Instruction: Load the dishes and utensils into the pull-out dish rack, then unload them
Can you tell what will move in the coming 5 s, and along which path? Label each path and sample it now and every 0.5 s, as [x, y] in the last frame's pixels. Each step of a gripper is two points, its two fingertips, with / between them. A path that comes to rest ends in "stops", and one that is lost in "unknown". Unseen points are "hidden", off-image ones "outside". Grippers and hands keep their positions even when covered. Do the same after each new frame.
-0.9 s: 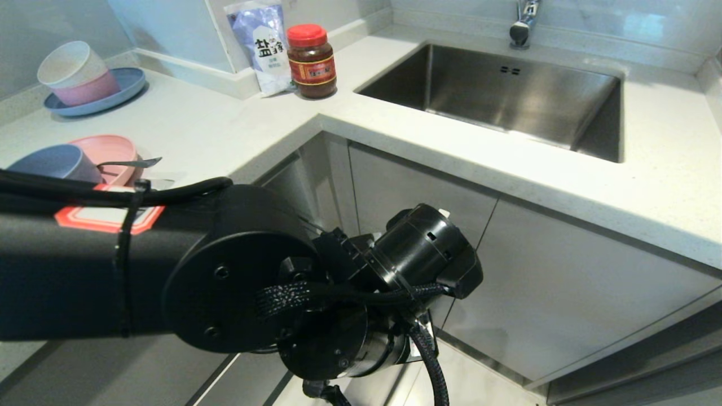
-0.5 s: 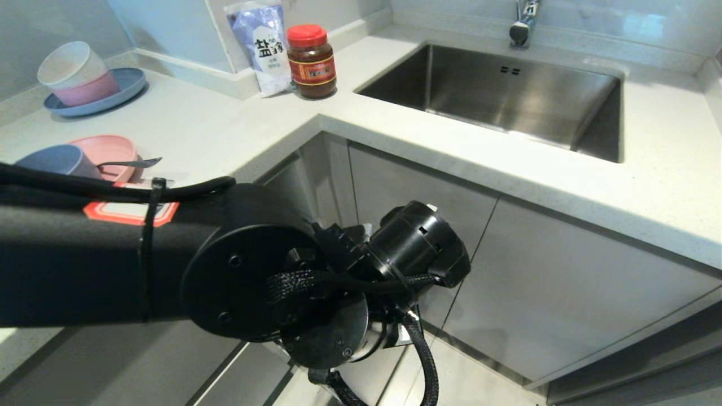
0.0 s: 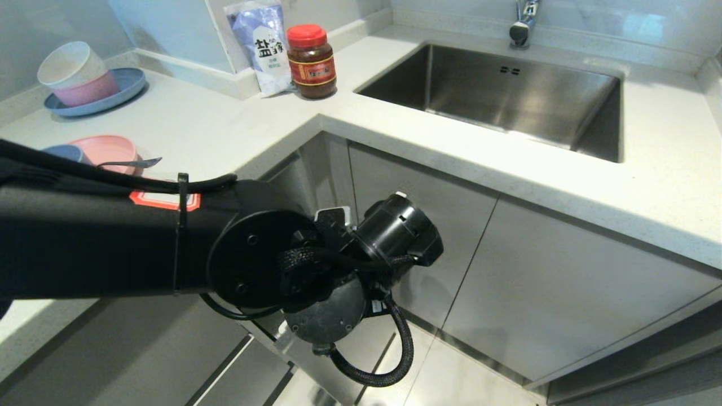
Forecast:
grey pull-out dish rack drawer: [337, 324] [320, 307] [305, 292] [294, 280] [285, 271] [277, 264] stops
robot's left gripper: [353, 295]/[354, 295] [327, 278]/[328, 278] [302, 266]/[303, 266] [280, 253]/[281, 253] [260, 241]/[260, 241] [241, 230]/[242, 230] [241, 231]/[242, 231] [250, 229]/[252, 229] [236, 193]/[237, 193] [56, 97]/[58, 97] outside

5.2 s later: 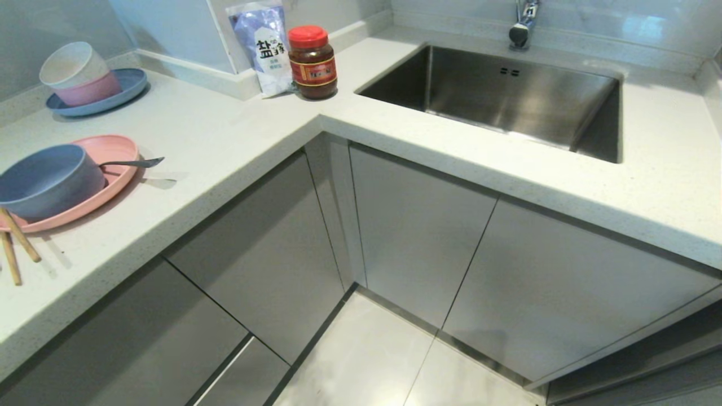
grey pull-out dish rack drawer: [274, 262] [274, 262] [274, 262] [274, 262] [274, 262] [274, 262] [281, 272] [289, 286] [293, 303] [298, 316] [300, 324]

